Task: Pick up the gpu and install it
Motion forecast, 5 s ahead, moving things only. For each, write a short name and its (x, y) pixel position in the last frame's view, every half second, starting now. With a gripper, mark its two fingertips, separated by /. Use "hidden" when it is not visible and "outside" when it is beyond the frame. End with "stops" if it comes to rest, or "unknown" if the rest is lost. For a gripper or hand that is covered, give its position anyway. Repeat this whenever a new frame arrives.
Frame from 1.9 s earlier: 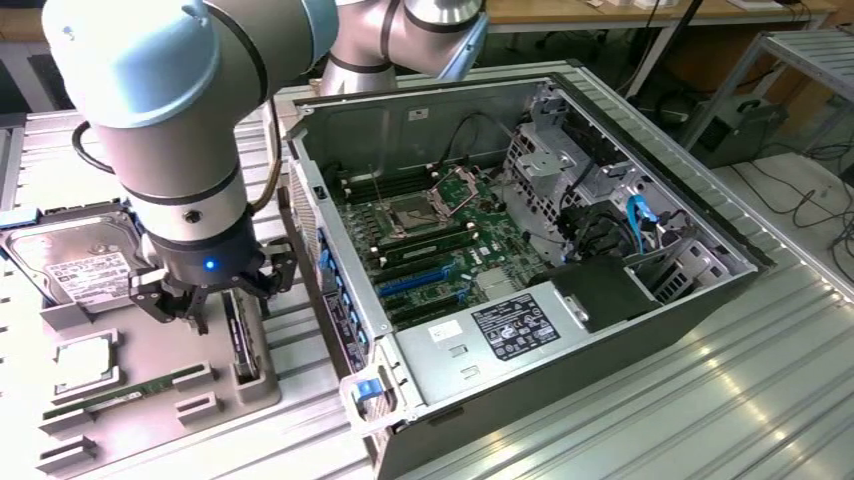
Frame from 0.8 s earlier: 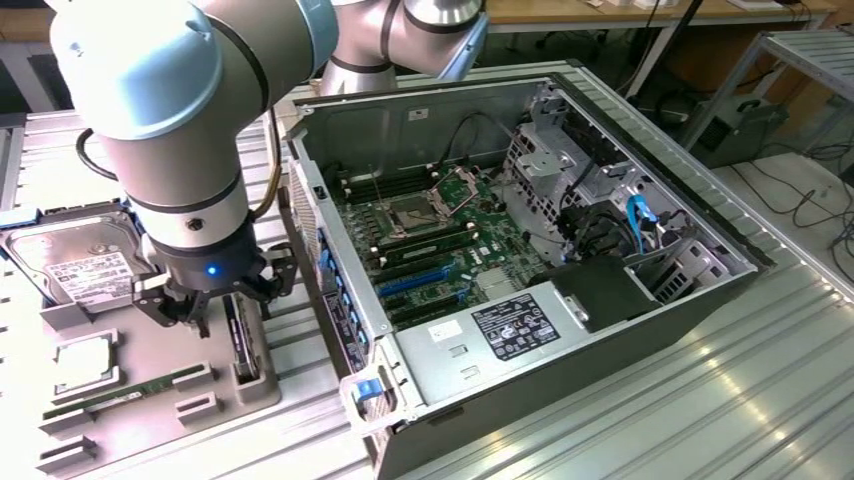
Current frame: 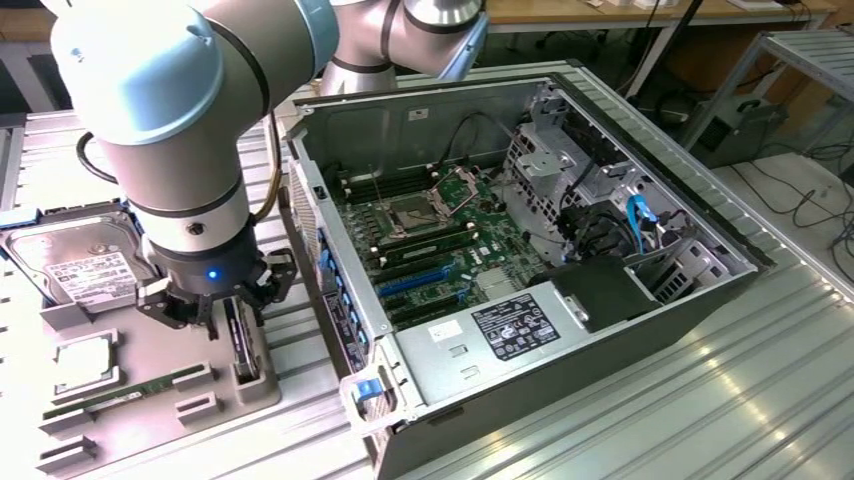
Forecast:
graphics card with fan: (236, 327) (236, 327) (236, 326) (235, 325) (235, 323) (234, 322) (233, 320) (230, 313) (227, 305) (223, 298) (219, 289)
gripper: (258, 321)/(217, 332) (255, 322)/(220, 332) (247, 325)/(230, 330) (247, 325)/(230, 330) (247, 325)/(230, 330) (246, 323)/(229, 328) (244, 315)/(226, 320) (241, 306)/(222, 311) (238, 298)/(219, 303) (236, 290)/(216, 295) (233, 281)/(212, 287)

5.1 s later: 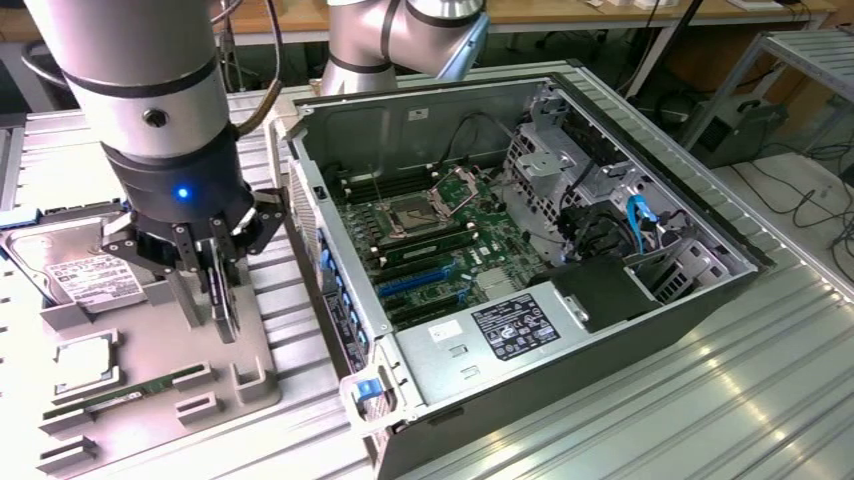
graphics card with fan: (219, 287) (216, 279) (212, 269) (208, 259) (205, 248) (201, 237) (197, 224) (192, 207) (187, 192) (185, 188) (188, 185)
gripper: (233, 280)/(212, 285) (230, 270)/(208, 275) (226, 258)/(203, 263) (223, 251)/(201, 256) (220, 241)/(197, 245) (217, 232)/(193, 237) (213, 217)/(187, 222) (208, 201)/(181, 206) (204, 188)/(176, 192) (202, 181)/(174, 186) (204, 181)/(176, 185)

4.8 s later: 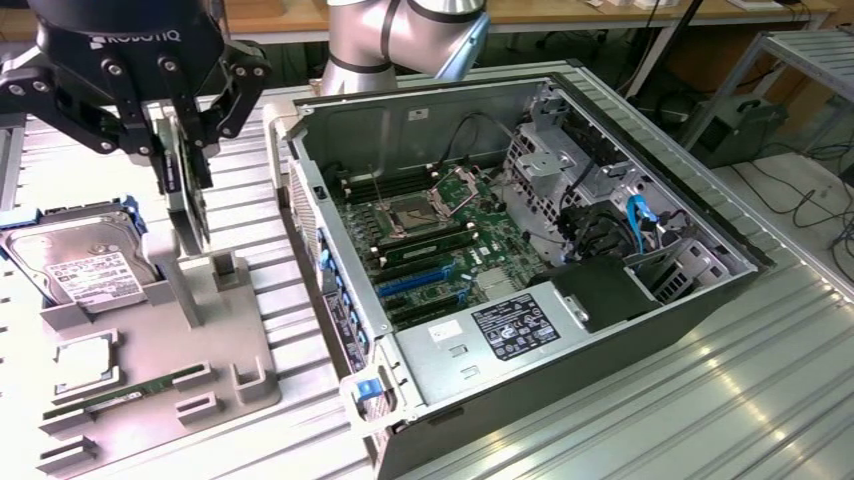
graphics card with fan: (184, 185) (194, 184) (203, 182) (213, 180) (222, 178) (233, 175) (243, 174) (252, 172) (260, 170) (269, 168) (276, 167)
gripper: (202, 181)/(174, 186) (210, 180)/(182, 184) (219, 178)/(192, 183) (231, 176)/(204, 181) (239, 175)/(213, 179) (246, 173)/(220, 178) (256, 172)/(230, 176) (263, 171)/(238, 175) (270, 169)/(245, 173) (279, 168)/(254, 172) (285, 167)/(260, 171)

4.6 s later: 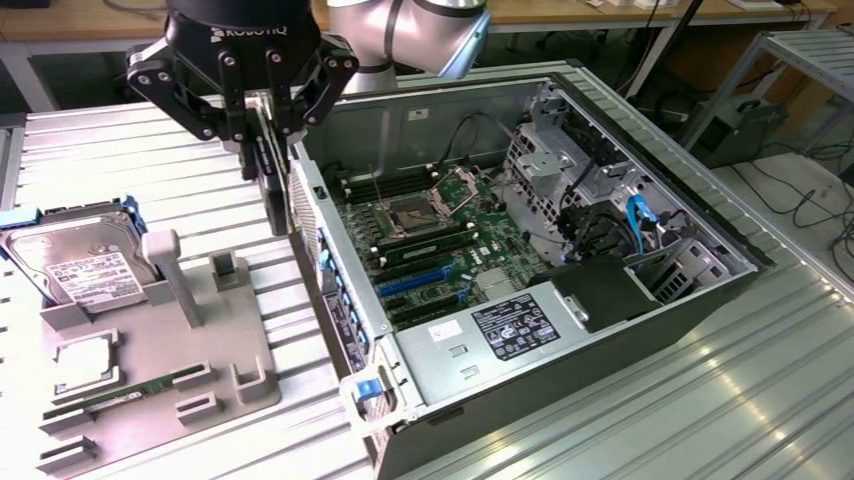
graphics card with fan: (271, 168) (277, 167) (284, 166) (290, 165) (296, 164) (303, 163) (310, 162) (317, 161) (326, 160) (335, 158) (344, 156)
gripper: (280, 168)/(255, 172) (286, 167)/(261, 171) (293, 166)/(269, 170) (299, 165)/(275, 168) (305, 164)/(281, 167) (311, 163)/(288, 166) (317, 161)/(294, 165) (325, 160)/(302, 164) (332, 159)/(309, 163) (339, 158)/(317, 161) (349, 156)/(327, 159)

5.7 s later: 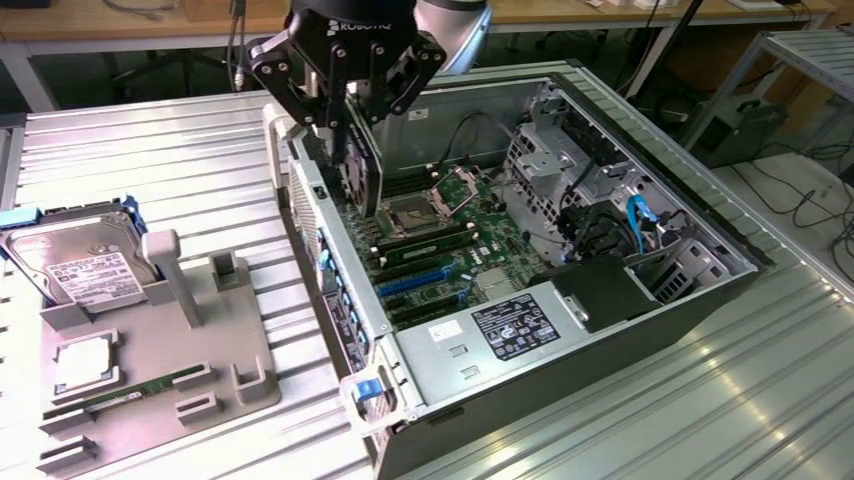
graphics card with fan: (358, 155) (368, 153) (379, 151) (390, 149) (397, 148) (405, 146) (414, 145) (425, 143) (435, 141) (444, 138) (458, 136)
gripper: (362, 154)/(341, 157) (370, 153)/(349, 156) (378, 151)/(358, 154) (388, 149)/(368, 153) (398, 148)/(378, 151) (405, 147)/(385, 150) (412, 146)/(393, 149) (422, 144)/(403, 147) (431, 142)/(412, 145) (439, 141)/(420, 144) (449, 140)/(431, 142)

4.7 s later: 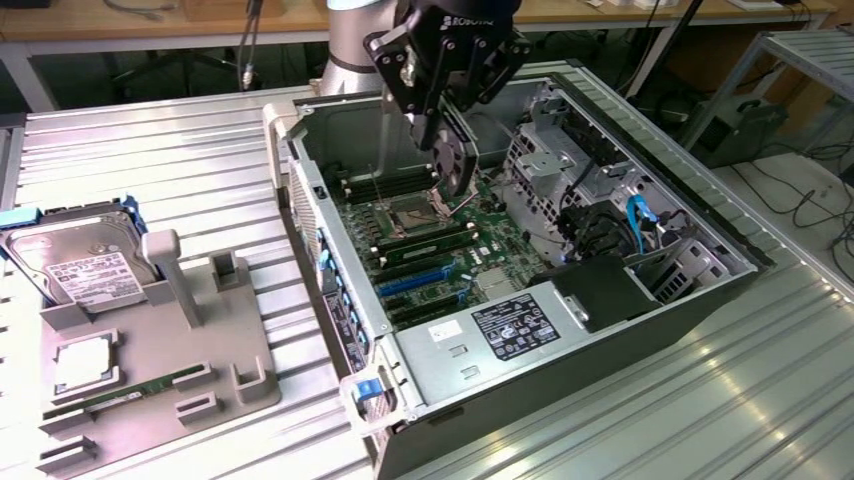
graphics card with fan: (447, 137) (465, 135) (482, 132) (500, 129) (514, 126) (519, 125) stops
gripper: (443, 141)/(424, 143) (458, 138)/(441, 141) (475, 136)/(458, 138) (495, 132)/(479, 135) (511, 130)/(496, 132) stops

